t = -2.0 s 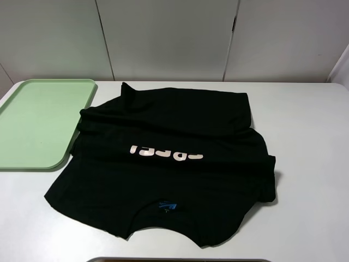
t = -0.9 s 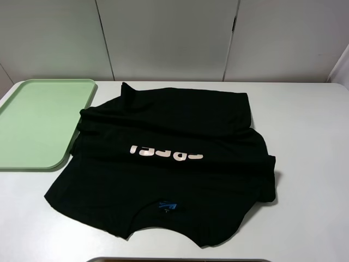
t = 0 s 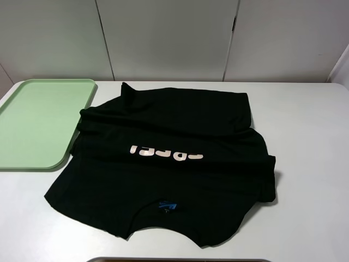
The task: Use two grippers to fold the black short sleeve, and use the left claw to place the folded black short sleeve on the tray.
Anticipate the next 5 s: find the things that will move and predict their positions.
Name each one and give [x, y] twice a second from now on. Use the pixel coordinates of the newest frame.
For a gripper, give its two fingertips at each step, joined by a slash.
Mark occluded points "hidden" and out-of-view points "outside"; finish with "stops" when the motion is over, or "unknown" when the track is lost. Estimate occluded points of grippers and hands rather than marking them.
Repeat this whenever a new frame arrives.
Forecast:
right gripper: outside outside outside [302, 160]/[306, 172] [296, 172]/[308, 185] [286, 194]/[311, 209] [273, 190]/[302, 204] [260, 170]/[278, 184] [256, 162]/[266, 178] stops

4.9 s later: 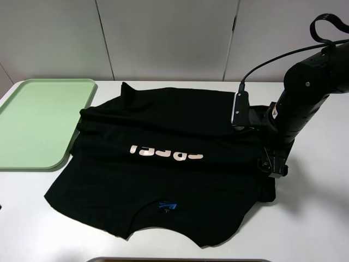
left gripper: outside outside [2, 206]/[0, 210] [3, 206]/[0, 212] [3, 206]/[0, 212] [3, 206]/[0, 212] [3, 206]/[0, 212] outside outside outside [43, 158]/[39, 139]
right gripper: [258, 160]/[266, 177] [260, 165]/[267, 183] [261, 168]/[268, 187] [260, 168]/[266, 188] [257, 170]/[263, 191] [257, 169]/[262, 188] [258, 164]/[262, 181] [259, 165]/[262, 177] [260, 168]/[262, 176] stops

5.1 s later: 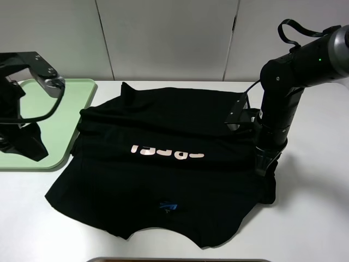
black short-sleeve shirt: [165, 160] [165, 160] [166, 160] [166, 160] [166, 160] [165, 160] [173, 152] [194, 118] [203, 81] [202, 96] [192, 122]
left gripper: [43, 158]/[39, 139] [59, 147]/[60, 130] [80, 144]/[83, 129] [93, 149]/[97, 133] [90, 156]/[93, 140] [86, 156]/[88, 151] [94, 139]/[96, 137] [112, 93]/[115, 91] [96, 20]/[101, 17] outside [94, 76]/[97, 74]
right gripper: [261, 170]/[262, 175] [259, 167]/[260, 171] [258, 165]/[259, 170] [258, 165]/[260, 170] [258, 165]/[260, 170] [258, 165]/[260, 170] [266, 152]/[268, 156] [291, 111]/[294, 115] [341, 63]/[345, 67] outside [275, 62]/[278, 65]

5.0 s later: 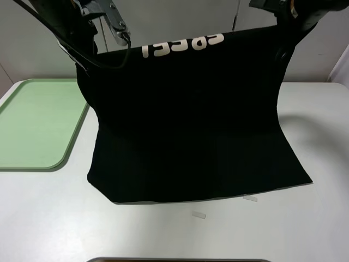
black short-sleeve shirt: [192, 121] [194, 126] [197, 142] [201, 156] [197, 162] [192, 166] stops
left gripper: [93, 75]/[96, 73] [105, 81]/[109, 79] [106, 114]/[109, 112] [106, 145]/[109, 142] [94, 160]/[98, 153] [79, 168]/[87, 152] [75, 130]/[82, 111] [77, 76]/[80, 55] outside outside outside
right gripper: [275, 61]/[278, 64] [276, 77]/[278, 79] [284, 113]/[286, 116] [291, 146]/[293, 149] [294, 165]/[299, 161] [299, 182]/[312, 163] [298, 150]/[326, 126] [307, 74]/[337, 58] [335, 43]/[348, 37] outside outside

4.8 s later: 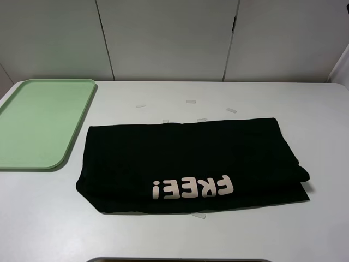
right gripper: outside outside outside outside outside outside [296, 24]/[337, 18] [270, 70]/[313, 70] [247, 123]/[283, 123] [256, 135]/[289, 140] [257, 138]/[287, 145]

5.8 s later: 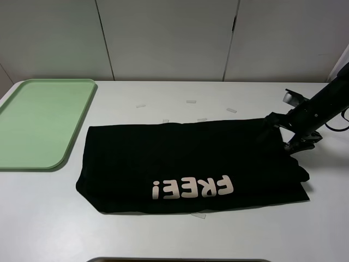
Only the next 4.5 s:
black short-sleeve shirt: [191, 166] [193, 166] [199, 168] [225, 165] [220, 163] [209, 164] [204, 164] [198, 164] stops
right gripper: [257, 142]/[285, 152] [258, 144]/[281, 153] [270, 150]/[281, 156] [293, 142]/[298, 145] [274, 132]/[279, 134] [238, 138]/[245, 139] [208, 146]/[221, 146] [178, 155]/[198, 153] [205, 141]/[226, 131] [229, 121]/[248, 111]

